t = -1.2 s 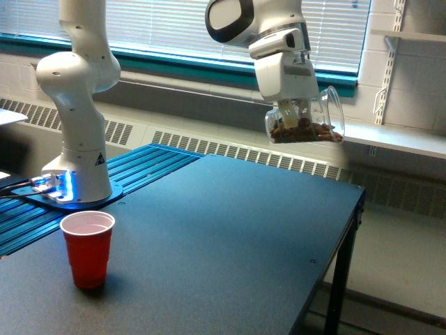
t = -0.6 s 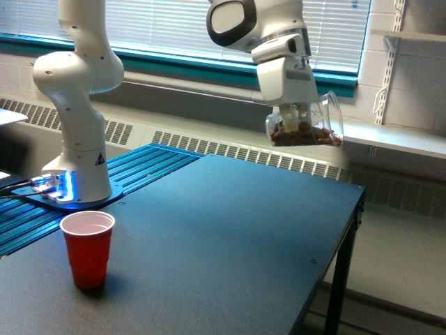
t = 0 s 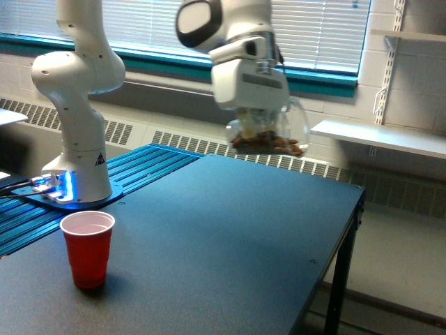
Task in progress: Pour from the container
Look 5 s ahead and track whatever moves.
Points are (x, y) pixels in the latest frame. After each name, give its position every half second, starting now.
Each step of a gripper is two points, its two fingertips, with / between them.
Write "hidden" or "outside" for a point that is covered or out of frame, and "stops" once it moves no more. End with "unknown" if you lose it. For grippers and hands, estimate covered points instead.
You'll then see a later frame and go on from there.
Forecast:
clear plastic container: (268, 131) (226, 128) (188, 132) (154, 141) (128, 153) (108, 162) (96, 170) (90, 177) (90, 181) (92, 185) (95, 188)
brown almonds: (265, 143) (222, 142) (183, 142) (153, 151) (126, 163) (105, 170) (93, 176) (88, 182) (88, 186) (91, 190) (93, 194)
gripper: (266, 133)/(268, 133) (222, 132)/(225, 132) (184, 133)/(187, 133) (148, 141)/(152, 142) (120, 157)/(124, 157) (100, 158)/(105, 159) (91, 166)/(95, 167) (85, 171)/(89, 172) (83, 176)/(87, 177) (82, 180)/(87, 181) (89, 183)/(93, 183)

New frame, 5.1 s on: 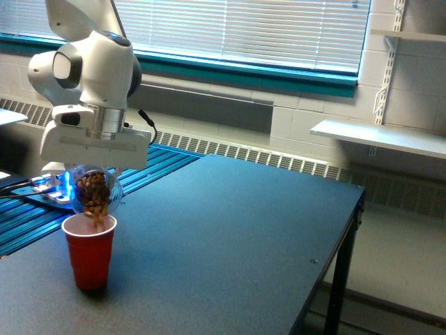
brown almonds: (93, 195) (93, 196) (89, 195) (88, 194) (88, 202) (88, 210) (89, 223) (91, 246) (92, 260) (92, 263) (93, 266)
gripper: (90, 184)/(94, 184) (90, 185)/(94, 186) (87, 185)/(92, 185) (86, 182)/(90, 183) (86, 182)/(90, 182) (86, 181)/(90, 182) (84, 182)/(88, 182) (85, 179)/(89, 180) (82, 179)/(86, 179) (84, 176)/(89, 177) (88, 177)/(92, 178)

